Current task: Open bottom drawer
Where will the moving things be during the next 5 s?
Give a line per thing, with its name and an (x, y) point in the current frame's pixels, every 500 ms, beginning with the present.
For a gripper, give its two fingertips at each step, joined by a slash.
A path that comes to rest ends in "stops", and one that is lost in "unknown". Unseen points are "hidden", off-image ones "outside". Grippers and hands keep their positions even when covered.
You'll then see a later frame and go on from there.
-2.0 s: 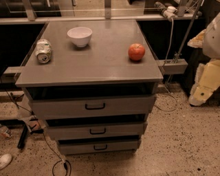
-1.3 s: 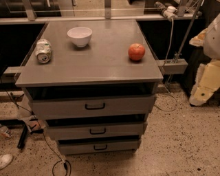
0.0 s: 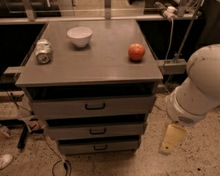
robot gripper with yellow fingers: (164, 153)/(168, 143) (141, 167)/(147, 156) (120, 173)/(128, 162) (116, 174)/(125, 162) (105, 175)/(115, 164) (103, 175)/(113, 163) (103, 174)/(113, 162) (105, 170)/(115, 158) (106, 167)/(116, 155) (106, 164)/(115, 153) (106, 162)/(115, 151)

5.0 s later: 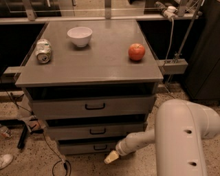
gray drawer with black handle: (99, 144) (99, 144) (99, 144) (99, 144) (99, 144) (99, 144) (99, 144) (99, 145) (99, 147) (99, 148) (99, 149)
robot gripper with yellow fingers: (106, 162)/(115, 151) (107, 161)/(116, 149) (107, 160)/(116, 148) (107, 159)/(116, 147) (107, 158)/(116, 146) (106, 158)/(115, 146) (105, 159)/(114, 146) (106, 161)/(115, 148) (107, 162)/(116, 150) (108, 164)/(116, 152) (108, 166)/(117, 154)

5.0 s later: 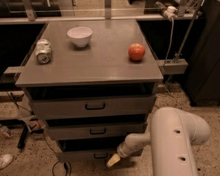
gray drawer with black handle: (99, 149) (99, 148) (99, 148) (99, 150) (100, 151) (100, 153) stops
robot gripper with yellow fingers: (108, 166)/(117, 154) (108, 165)/(116, 152) (108, 166)/(116, 153) (108, 168)/(117, 155) (109, 169)/(118, 157) (112, 172)/(120, 161) (115, 175)/(124, 165) (114, 175)/(123, 166) (115, 172)/(124, 162) (112, 172)/(121, 161) (110, 174)/(118, 162)

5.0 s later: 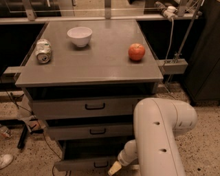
gray drawer with black handle: (100, 154) (100, 154) (100, 154) (100, 155) (100, 158) (100, 160) (100, 161) (100, 163) stops
robot gripper with yellow fingers: (110, 174)/(118, 162) (108, 175)/(116, 162) (107, 175)/(114, 162) (108, 175)/(115, 165) (112, 175)/(119, 169) (114, 175)/(121, 172) (117, 175)/(125, 175) outside outside outside outside

